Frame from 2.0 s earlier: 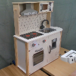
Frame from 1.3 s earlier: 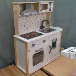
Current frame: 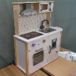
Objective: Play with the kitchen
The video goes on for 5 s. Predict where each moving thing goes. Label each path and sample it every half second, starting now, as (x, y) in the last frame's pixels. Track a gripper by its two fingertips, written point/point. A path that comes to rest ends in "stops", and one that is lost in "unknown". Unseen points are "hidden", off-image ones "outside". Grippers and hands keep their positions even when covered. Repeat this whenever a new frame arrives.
gripper: (57, 51)/(61, 51) (54, 50)/(58, 51) (51, 48)/(54, 50) (48, 47)/(51, 49) (45, 45)/(48, 48) (43, 45)/(46, 47) (41, 45)/(43, 48) (38, 45)/(41, 48) (35, 44)/(38, 48) (32, 43)/(35, 47) (32, 43)/(35, 47)

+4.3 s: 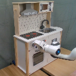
gripper: (33, 43)/(36, 47) (32, 43)/(35, 47) (33, 45)/(33, 45) stops

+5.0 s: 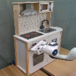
gripper: (33, 45)/(34, 45) (31, 46)/(36, 43) (32, 46)/(36, 44) (33, 47)/(38, 45) (35, 47)/(40, 46) (38, 47)/(43, 46) (41, 46)/(46, 46) (44, 44)/(49, 44) (46, 43)/(51, 43) (47, 41)/(52, 42) (47, 40)/(51, 41)

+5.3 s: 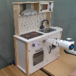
gripper: (47, 40)/(51, 40) (46, 39)/(50, 40) (46, 39)/(49, 40) (44, 40)/(47, 41) (42, 41)/(46, 42) (44, 42)/(44, 42) (44, 41)/(44, 41) (44, 42)/(44, 42) (44, 41)/(44, 41) (44, 41)/(44, 41) (42, 43)/(46, 40)

